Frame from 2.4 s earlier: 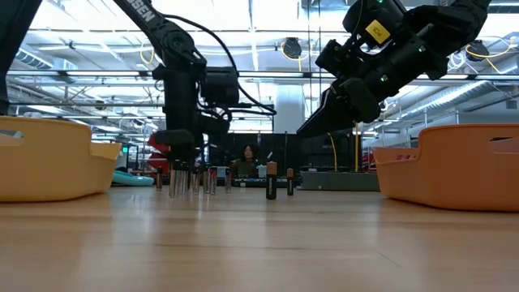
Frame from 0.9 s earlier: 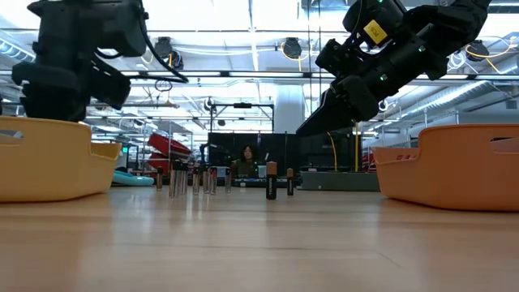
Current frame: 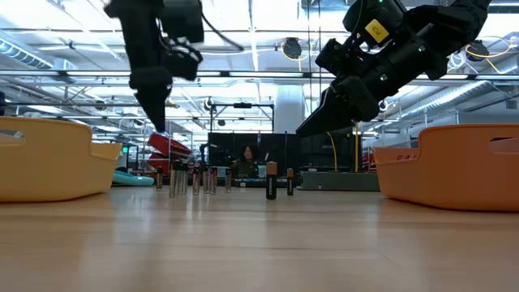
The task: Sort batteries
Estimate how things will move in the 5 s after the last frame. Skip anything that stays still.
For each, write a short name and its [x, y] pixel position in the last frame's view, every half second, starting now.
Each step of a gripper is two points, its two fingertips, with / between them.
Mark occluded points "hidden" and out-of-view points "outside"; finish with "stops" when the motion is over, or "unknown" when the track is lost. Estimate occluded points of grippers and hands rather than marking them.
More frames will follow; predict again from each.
silver battery: [159, 179] [159, 179] [159, 179] [146, 162] [112, 120] [92, 94] hidden hidden hidden hidden hidden
robot's left gripper: [161, 132]/[161, 133] [165, 161]/[165, 162] [160, 180]/[161, 180] [163, 182]/[163, 182] [155, 107]/[155, 106] [84, 102]/[84, 96] [167, 116]/[170, 116] [203, 157]/[206, 156] [211, 173]/[213, 172] [219, 184]/[221, 185] [223, 108]/[223, 107]

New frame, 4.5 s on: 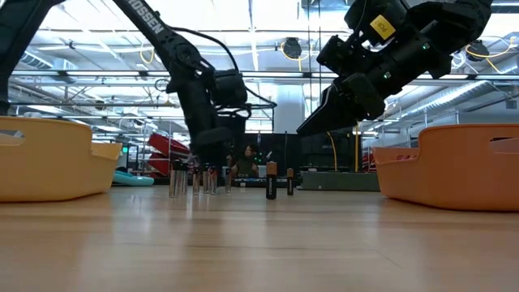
silver battery: [173, 179] [173, 179] [173, 179] [173, 179] [173, 179] [173, 179] [177, 175] [136, 52] hidden hidden hidden
robot's left gripper: [219, 184]/[221, 185] [223, 108]/[223, 107] [111, 88]/[111, 86] [121, 108]/[121, 96] [171, 140]/[168, 134] [177, 163]/[174, 162] [180, 187]/[179, 188] [146, 63]/[145, 60] [45, 137]/[43, 134] [99, 121]/[96, 121] [125, 69]/[126, 69]
robot's right gripper: [299, 132]/[298, 131] [299, 132]/[299, 131] [303, 138]/[302, 137] [302, 136]/[301, 135] [302, 137]/[302, 136] [302, 137]/[302, 136] [303, 138]/[302, 137] [303, 138]/[303, 137] [302, 135]/[303, 133] [296, 108]/[293, 110] [254, 135]/[255, 136]

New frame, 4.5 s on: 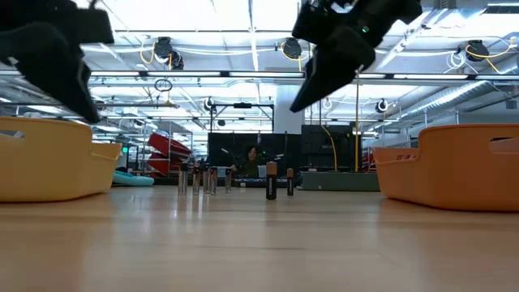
robot's left gripper: [99, 121]/[96, 121] [125, 69]/[126, 69] [122, 61]/[122, 60] [122, 60]/[123, 60] [121, 70]/[121, 71] [122, 67]/[123, 67] [121, 71]/[122, 71] [123, 71]/[124, 71] [168, 42]/[158, 35] [207, 60]/[208, 54] [231, 116]/[232, 111]
robot's right gripper: [296, 108]/[293, 110] [254, 135]/[255, 136] [278, 150]/[277, 149] [301, 168]/[295, 166] [283, 174]/[279, 172] [274, 180]/[271, 178] [272, 197]/[269, 193] [288, 165]/[287, 164] [430, 113]/[428, 114] [442, 158]/[434, 155] [321, 106]/[319, 106]

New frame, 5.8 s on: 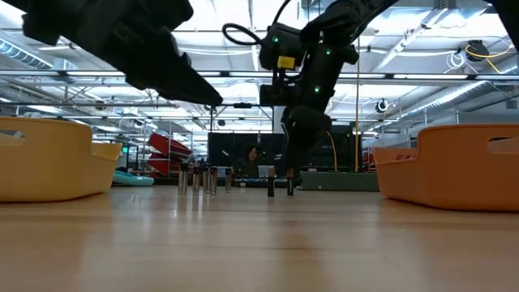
silver battery: [182, 178] [182, 178] [182, 178] [182, 178] [182, 178] [182, 178] [182, 178] [182, 178] [180, 175] [150, 133] hidden
small black and copper battery: [290, 182] [290, 182] [313, 152] hidden hidden hidden hidden hidden hidden hidden hidden
robot's left gripper: [221, 100]/[218, 95] [215, 104]/[211, 101] [215, 105]/[213, 101] [221, 121]/[222, 118] [193, 118]/[194, 115] [161, 149]/[160, 148] [169, 168]/[170, 167] [182, 181]/[184, 180] [187, 184]/[187, 184] [177, 122]/[177, 120] [53, 142]/[48, 135]
robot's right gripper: [286, 168]/[285, 166] [290, 188]/[289, 186] [303, 174]/[302, 174] [404, 147]/[403, 146] [364, 115]/[365, 114] [286, 112]/[290, 110] [283, 113]/[285, 111] [280, 111]/[283, 109] [281, 112]/[283, 110] [282, 112]/[285, 110] [283, 115]/[286, 114]

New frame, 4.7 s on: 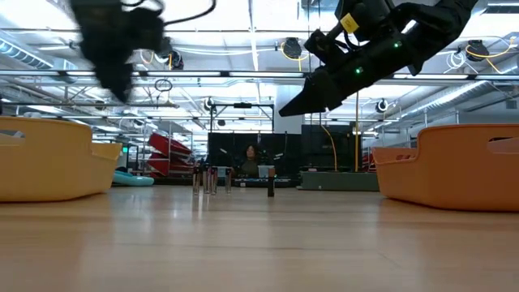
silver battery: [195, 181] [195, 181] [195, 181] [195, 181] [204, 183] [225, 189] [242, 193] stops
silver battery: [207, 178] [207, 178] [207, 178] [207, 178] [207, 178] [207, 178] [207, 178] [207, 178] [207, 174] [207, 157] hidden
silver battery: [213, 181] [213, 181] [213, 181] [213, 181] [218, 183] [230, 187] [240, 191] stops
robot's left gripper: [128, 107]/[128, 104] [49, 141]/[42, 127] [148, 137]/[150, 132] [188, 171]/[192, 172] [195, 188]/[196, 189] [185, 174]/[185, 174] [217, 146]/[220, 147] [204, 164]/[208, 167] [209, 195]/[210, 196] [202, 152]/[202, 151] [48, 132]/[46, 130]
robot's right gripper: [282, 112]/[285, 111] [283, 115]/[286, 114] [282, 115]/[285, 114] [284, 118]/[286, 117] [285, 121]/[287, 120] [285, 120]/[287, 119] [283, 117]/[285, 116] [285, 121]/[287, 120] [286, 121]/[288, 120] [287, 124]/[289, 122] [289, 127]/[291, 125]

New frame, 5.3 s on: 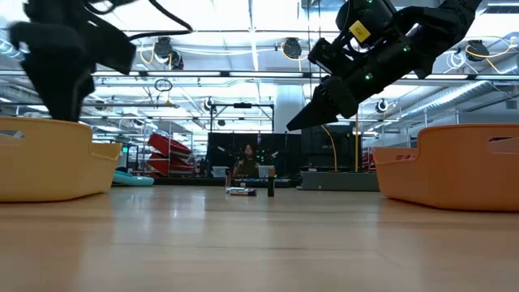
silver battery: [228, 180] [228, 180] [238, 187] [241, 188] [244, 189] [241, 187] [186, 142] hidden hidden hidden hidden
robot's left gripper: [71, 135]/[65, 132] [198, 145]/[204, 147] [223, 185]/[228, 188] [229, 183]/[230, 184] [243, 183]/[249, 184] [243, 201]/[244, 202] [221, 136]/[222, 135] [76, 123]/[75, 122] [145, 123]/[145, 120] [219, 172]/[220, 170] [243, 183]/[242, 185]
robot's right gripper: [289, 126]/[290, 125] [287, 123]/[289, 122] [295, 136]/[297, 134] [295, 136]/[297, 134] [293, 132]/[295, 131] stops

